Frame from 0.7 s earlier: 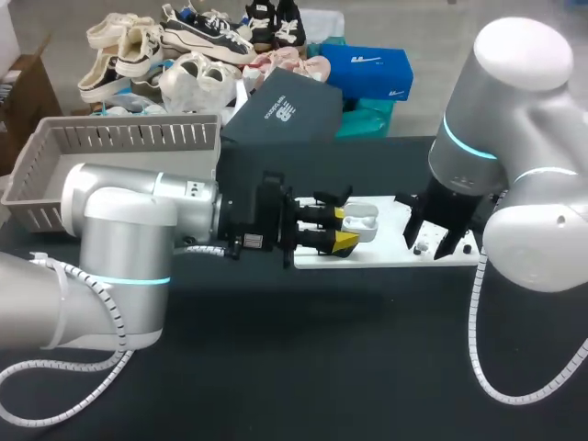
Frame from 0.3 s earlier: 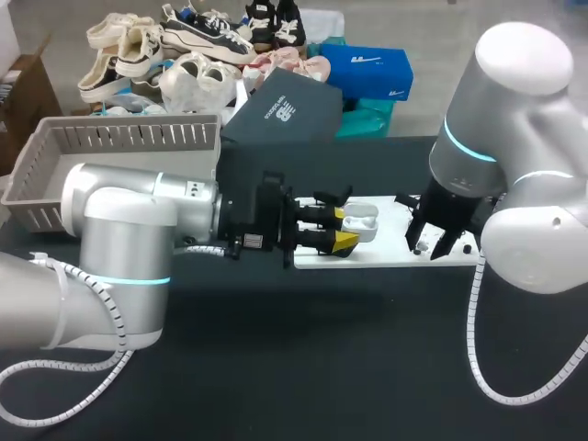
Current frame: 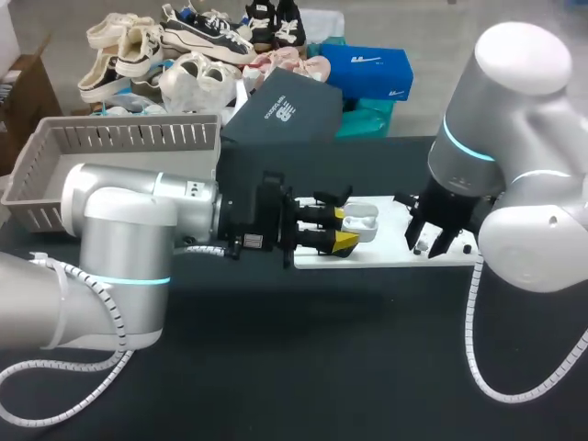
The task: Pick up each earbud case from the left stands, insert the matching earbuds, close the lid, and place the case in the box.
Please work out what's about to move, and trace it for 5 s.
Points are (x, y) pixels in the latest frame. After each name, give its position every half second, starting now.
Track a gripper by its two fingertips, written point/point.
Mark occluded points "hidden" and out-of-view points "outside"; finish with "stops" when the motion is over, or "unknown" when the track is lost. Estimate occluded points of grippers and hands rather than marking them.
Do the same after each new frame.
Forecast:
white earbud: (423, 245) (422, 243) (434, 226) (435, 202) (399, 204) (371, 209) (366, 207) (363, 210) (357, 214) (357, 216) (357, 218)
robot's right gripper: (416, 248)/(431, 255) (419, 248)/(427, 251) (429, 234)/(437, 237) (436, 205)/(446, 208) (395, 203)/(406, 202) (364, 209)/(374, 207) (362, 207)/(372, 204) (359, 209)/(368, 207) (351, 213)/(360, 211) (353, 215)/(362, 213) (353, 217)/(362, 215)

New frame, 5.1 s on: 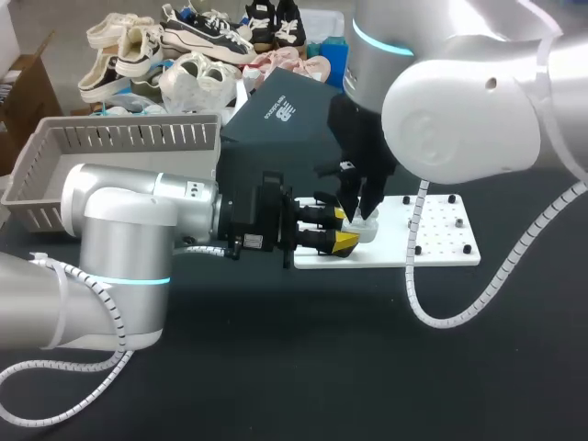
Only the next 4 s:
white earbud case: (359, 223) (360, 224) (359, 223) (359, 223) (359, 224) (359, 226) (350, 213) (299, 191) (211, 176)
robot's left gripper: (356, 224)/(357, 237) (356, 225)/(357, 238) (356, 224)/(357, 237) (356, 224)/(357, 237) (356, 224)/(357, 237) (356, 225)/(357, 238) (356, 223)/(357, 236) (298, 188)/(300, 200) (205, 181)/(209, 191)
robot's right gripper: (353, 218)/(362, 216) (355, 221)/(364, 219) (345, 221)/(371, 215) (358, 196)/(417, 197) (372, 193)/(430, 203) (370, 204)/(429, 209) (381, 195)/(441, 201) (416, 226)/(474, 216) (421, 228)/(478, 220)

